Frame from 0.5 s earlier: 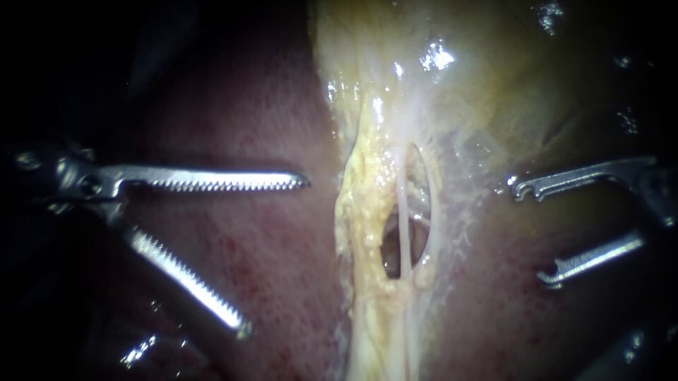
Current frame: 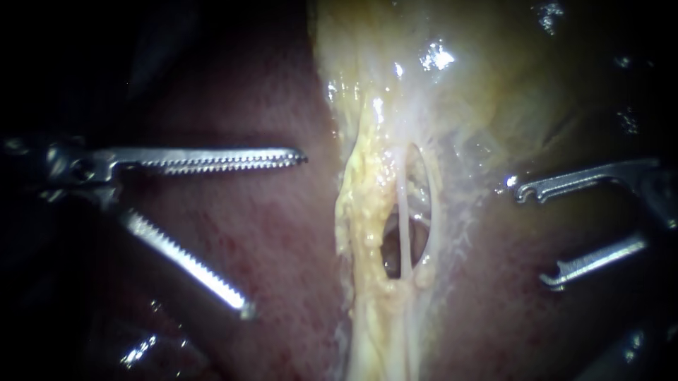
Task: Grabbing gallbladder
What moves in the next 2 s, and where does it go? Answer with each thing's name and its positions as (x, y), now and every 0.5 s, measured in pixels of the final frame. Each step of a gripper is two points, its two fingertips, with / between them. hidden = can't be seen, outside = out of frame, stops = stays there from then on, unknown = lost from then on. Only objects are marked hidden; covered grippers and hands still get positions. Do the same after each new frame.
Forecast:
left gripper: (306, 158)/(251, 314) (332, 115)/(297, 272) (342, 124)/(321, 253) (362, 162)/(345, 261) (370, 194)/(371, 205)

